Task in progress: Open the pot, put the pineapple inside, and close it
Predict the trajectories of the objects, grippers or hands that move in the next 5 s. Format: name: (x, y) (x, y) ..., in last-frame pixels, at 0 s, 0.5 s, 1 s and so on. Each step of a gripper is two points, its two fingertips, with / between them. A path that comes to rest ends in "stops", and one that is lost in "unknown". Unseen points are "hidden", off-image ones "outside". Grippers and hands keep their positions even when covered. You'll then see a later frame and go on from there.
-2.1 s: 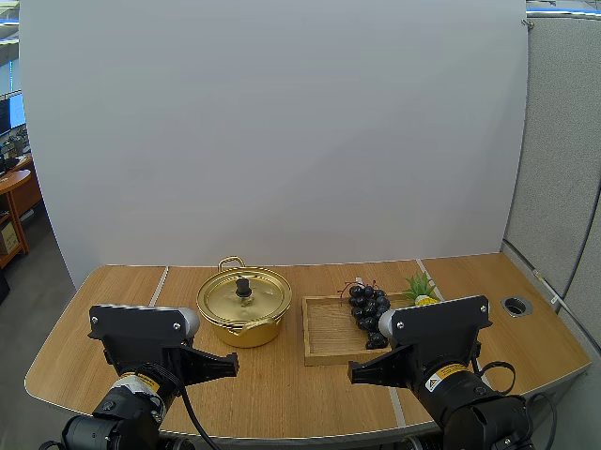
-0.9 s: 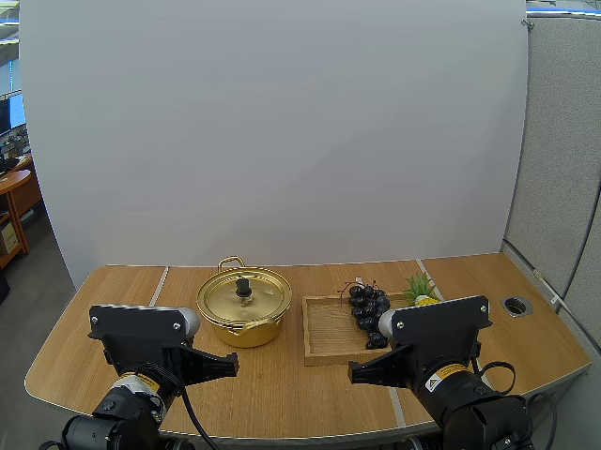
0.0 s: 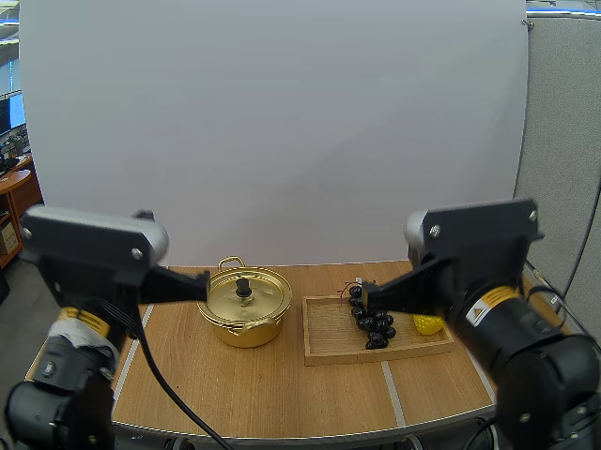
left gripper: (142, 213)/(148, 213) (113, 156)/(119, 157) (127, 184)/(135, 185) (164, 216)/(171, 216) (183, 250)/(192, 244) (191, 273)/(212, 233) (198, 277)/(223, 241) (213, 287)/(236, 259) (227, 291)/(247, 268) (242, 295)/(257, 278) (243, 295)/(255, 281)
right gripper: (416, 246)/(422, 245) (434, 197)/(440, 196) (431, 231)/(437, 230) (426, 256)/(432, 256) (424, 282)/(439, 280) (410, 291)/(463, 280) stops

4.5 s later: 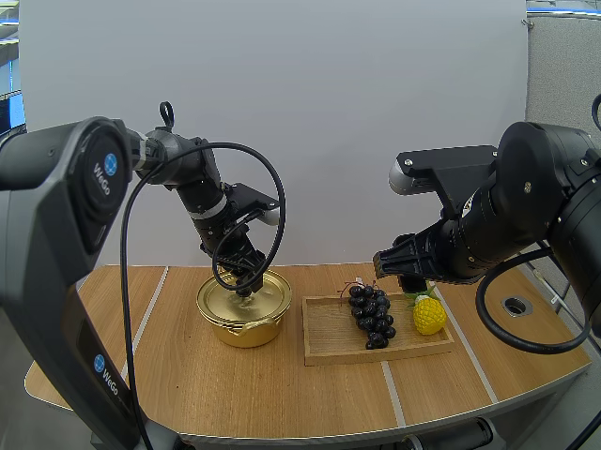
gold pot lid with black knob: (243, 294) (243, 294) (243, 294) (242, 292) (233, 188) (204, 27) (178, 0) hidden hidden hidden hidden
left gripper: (242, 295)/(257, 278) (243, 295)/(255, 281) (245, 295)/(253, 284) (244, 292)/(251, 282) (234, 189)/(241, 179) (204, 23)/(212, 13) outside outside outside outside outside
right gripper: (410, 291)/(463, 280) (410, 291)/(463, 280) (410, 291)/(463, 280) (410, 291)/(463, 280) (410, 291)/(463, 280) (410, 291)/(463, 280) (410, 291)/(463, 280) (407, 291)/(459, 280) (407, 291)/(455, 281) (418, 293)/(461, 284) (428, 294)/(468, 288)

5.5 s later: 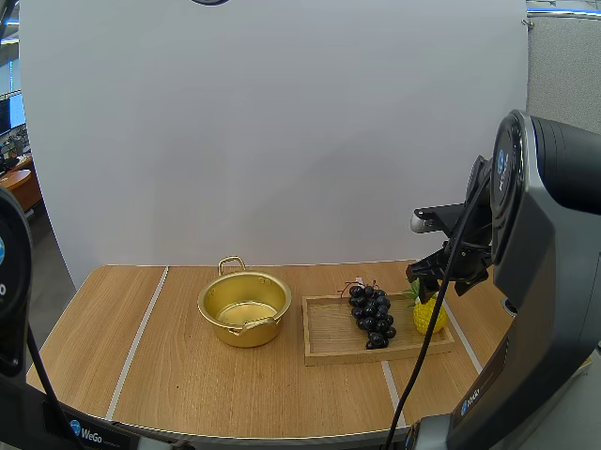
yellow toy pineapple: (427, 308) (427, 308) (427, 308) (427, 308) (427, 308) (427, 308) (428, 294) (417, 243) (357, 216) (282, 236) (248, 261)
right gripper: (424, 303)/(459, 295) (421, 304)/(455, 295) (416, 306)/(450, 298) (414, 310)/(448, 302) (412, 319)/(445, 313) (412, 322)/(444, 315) (414, 309)/(447, 301) (404, 261)/(439, 252) (344, 236)/(380, 224) (270, 257)/(305, 242) (237, 281)/(271, 263)

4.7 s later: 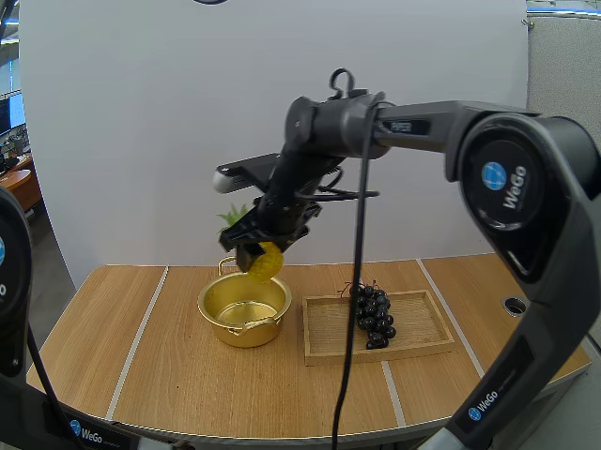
yellow toy pineapple: (255, 249) (243, 268) (244, 282) (249, 289) (252, 303) (251, 307) stops
right gripper: (243, 271)/(278, 254) (233, 288)/(267, 270) (235, 303)/(268, 283) (239, 309)/(272, 288) (242, 323)/(274, 304) (242, 326)/(274, 307) (242, 325)/(275, 307) (240, 306)/(274, 289) (242, 273)/(279, 253) (268, 266)/(305, 252) (301, 273)/(332, 268)

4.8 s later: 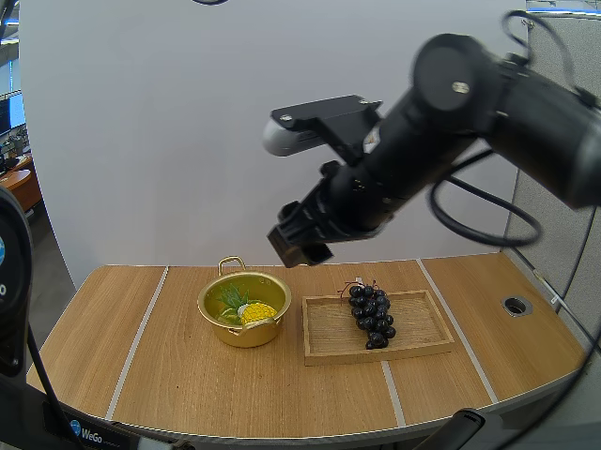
gold pot lid with black knob: hidden hidden hidden hidden hidden (174, 2) (181, 9) (197, 91) (225, 183) (236, 247) (237, 275)
left gripper: outside outside outside outside outside outside (178, 7)/(187, 0) (196, 89)/(204, 79) (226, 181)/(234, 171) (238, 245)/(244, 234) (239, 273)/(245, 262)
right gripper: (289, 265)/(324, 260) (318, 284)/(344, 280) (346, 303)/(364, 301) (359, 292)/(366, 291) (359, 292)/(366, 291) (358, 311)/(365, 309) (363, 307)/(369, 305) stops

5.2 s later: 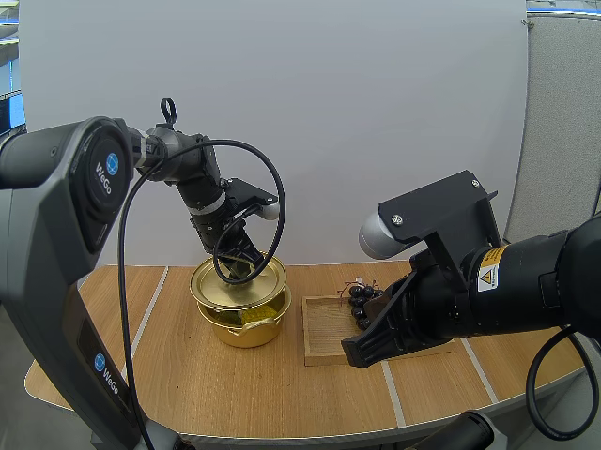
gold pot lid with black knob: (238, 280) (240, 288) (246, 291) stops
left gripper: (239, 278)/(246, 268) (241, 287)/(248, 277) (247, 290)/(254, 279) (246, 290)/(253, 280) (245, 293)/(253, 282) (243, 291)/(253, 278) (244, 266)/(257, 254) (244, 240)/(261, 230) (202, 154)/(230, 139) (160, 67)/(198, 48) (122, 46)/(155, 20)

